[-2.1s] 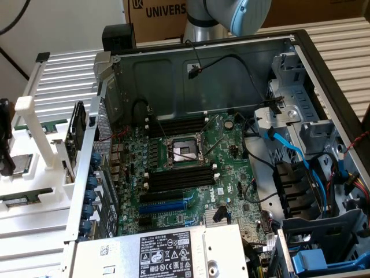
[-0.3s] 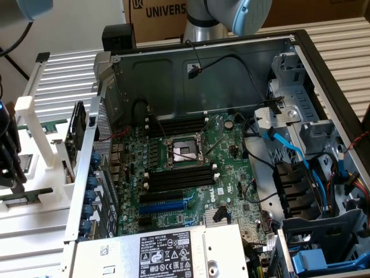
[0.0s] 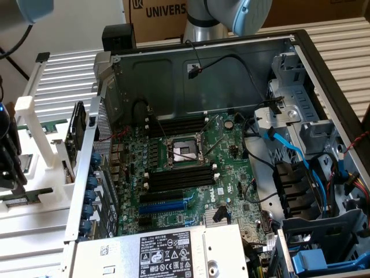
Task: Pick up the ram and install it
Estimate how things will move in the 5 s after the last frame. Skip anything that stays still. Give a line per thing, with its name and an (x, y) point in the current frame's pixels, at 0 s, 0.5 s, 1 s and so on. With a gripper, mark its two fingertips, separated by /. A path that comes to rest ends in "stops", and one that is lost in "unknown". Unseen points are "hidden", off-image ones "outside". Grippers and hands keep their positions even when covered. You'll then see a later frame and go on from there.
green RAM stick: (24, 197) (24, 197) (24, 197) (24, 197) (24, 197) (24, 197) (24, 196) (23, 193) (22, 190) (19, 185) (13, 176)
black robot gripper: (19, 195)/(23, 184) (25, 197)/(28, 186) (27, 199)/(30, 187) (29, 200)/(32, 188) (30, 201)/(33, 191) (30, 200)/(32, 194) (30, 198)/(31, 194) (28, 195)/(29, 191) (26, 191)/(27, 188) (22, 186)/(24, 182) (16, 177)/(17, 173)

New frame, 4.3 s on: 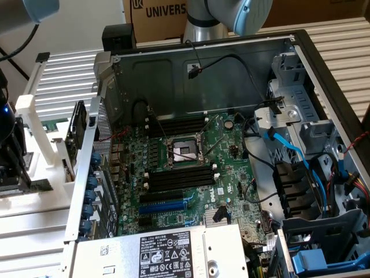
green RAM stick: (21, 189) (15, 180) (10, 171) (5, 161) (1, 150) (0, 137) (1, 123) (1, 109) (2, 96) (10, 83) (22, 76)
black robot gripper: (25, 189)/(26, 186) (18, 180)/(20, 177) (12, 171)/(14, 168) (6, 162)/(8, 158) (2, 150)/(2, 147) (1, 137)/(1, 134) (3, 123)/(4, 120) (5, 109)/(6, 106) (6, 95)/(8, 92) (18, 82)/(20, 78) (30, 74)/(32, 71)

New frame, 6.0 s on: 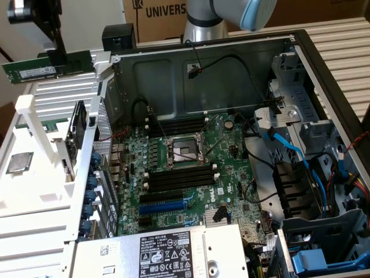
green RAM stick: (49, 67) (65, 65) (81, 64) (97, 63) (113, 67) (129, 72) (145, 77) (161, 82) (164, 87) (166, 93) (166, 100)
black robot gripper: (58, 65)/(60, 61) (74, 63)/(75, 60) (90, 62)/(91, 58) (106, 60)/(107, 57) (123, 65)/(123, 62) (139, 70)/(139, 67) (155, 75)/(156, 72) (172, 80)/(172, 76) (175, 85)/(175, 82) (177, 91)/(177, 88) (177, 98)/(177, 94)

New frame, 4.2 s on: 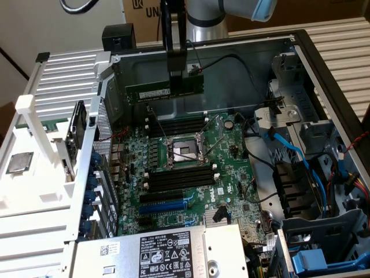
green RAM stick: (165, 89) (166, 96) (167, 102) (168, 107) (169, 112) (170, 115) (171, 118) (173, 119) (174, 121) (174, 124) (176, 126)
black robot gripper: (176, 87)/(176, 84) (177, 94)/(177, 91) (178, 100)/(178, 96) (179, 105)/(179, 102) (180, 110)/(180, 107) (181, 114)/(181, 110) (181, 116)/(181, 112) (182, 117)/(182, 114) (184, 120)/(184, 116) (185, 122)/(185, 118) (186, 124)/(186, 121)

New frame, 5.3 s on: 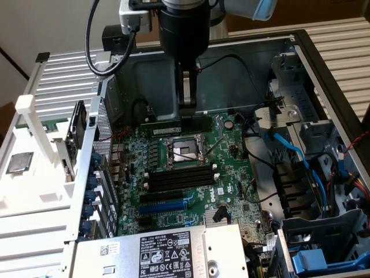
green RAM stick: (176, 128) (178, 133) (179, 138) (180, 144) (181, 154) (182, 158) (182, 162) (182, 164) (182, 167) (181, 169) (181, 170)
black robot gripper: (187, 127)/(187, 123) (188, 132)/(188, 128) (189, 137)/(189, 134) (190, 143)/(190, 140) (192, 153)/(192, 149) (193, 157)/(193, 154) (194, 160)/(194, 157) (194, 163)/(194, 160) (194, 166)/(194, 163) stops

